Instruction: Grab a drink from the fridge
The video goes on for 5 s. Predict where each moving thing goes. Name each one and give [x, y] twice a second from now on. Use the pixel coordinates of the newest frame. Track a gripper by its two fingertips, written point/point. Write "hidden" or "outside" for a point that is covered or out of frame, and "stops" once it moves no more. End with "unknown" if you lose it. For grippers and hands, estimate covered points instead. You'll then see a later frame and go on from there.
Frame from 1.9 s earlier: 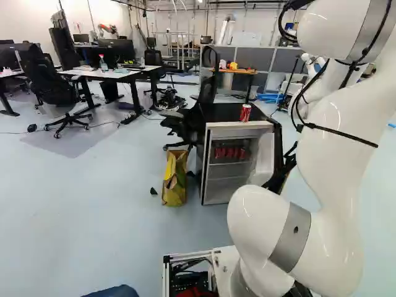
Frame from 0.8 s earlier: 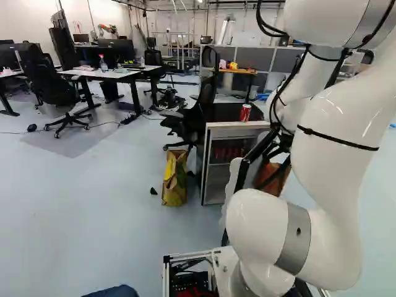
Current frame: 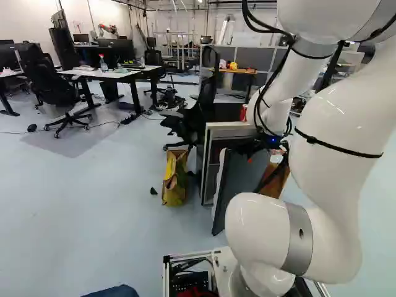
black mini fridge door: [244, 178] [241, 175] [239, 173] [239, 171] [239, 170] [239, 169] [238, 169] stops
robot's right gripper: [250, 163]/[279, 167] [239, 158]/[267, 160] [230, 152]/[256, 153] [226, 146]/[251, 148] [225, 145]/[250, 147] [225, 145]/[249, 146] [223, 144]/[247, 144] [221, 142]/[244, 143] [218, 141]/[242, 141] [217, 140]/[240, 139] [216, 139]/[239, 139]

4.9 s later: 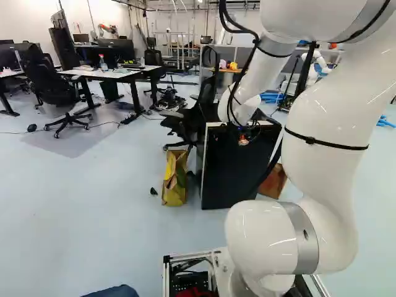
robot's right gripper: [216, 139]/[239, 139] [216, 137]/[238, 137] [216, 139]/[239, 139] [219, 143]/[243, 144] [222, 138]/[247, 140] [229, 123]/[254, 127] [233, 114]/[256, 118] [232, 112]/[255, 117] [230, 114]/[252, 118] [230, 109]/[251, 113] [232, 109]/[254, 113]

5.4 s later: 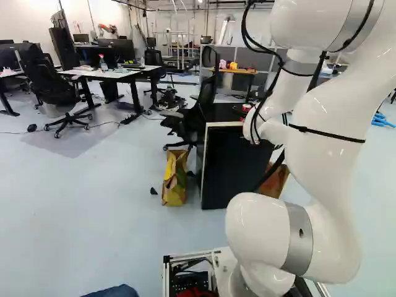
red soda can: [246, 113] [246, 113] [246, 113] [246, 113] [246, 112] [247, 110] [248, 106] [247, 106] [241, 108] [233, 113] [225, 120]
robot's right gripper: [233, 108]/[255, 112] [235, 109]/[256, 112] [235, 110]/[255, 114] [234, 111]/[255, 112] [239, 111]/[249, 111] [240, 108]/[249, 108] [241, 104]/[249, 104] [240, 104]/[248, 104] [235, 105]/[243, 105] [227, 109]/[236, 109] [218, 119]/[228, 118]

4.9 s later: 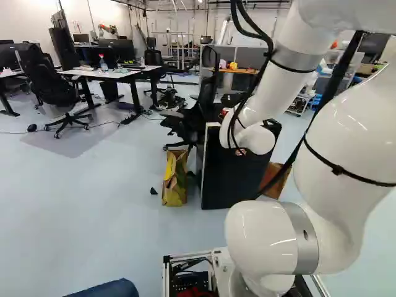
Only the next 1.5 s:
red soda can: [226, 118] [221, 129] [219, 138] [220, 140]
robot's right gripper: [220, 117]/[229, 117] [214, 126]/[224, 126] [212, 133]/[223, 132] [212, 134]/[222, 134]

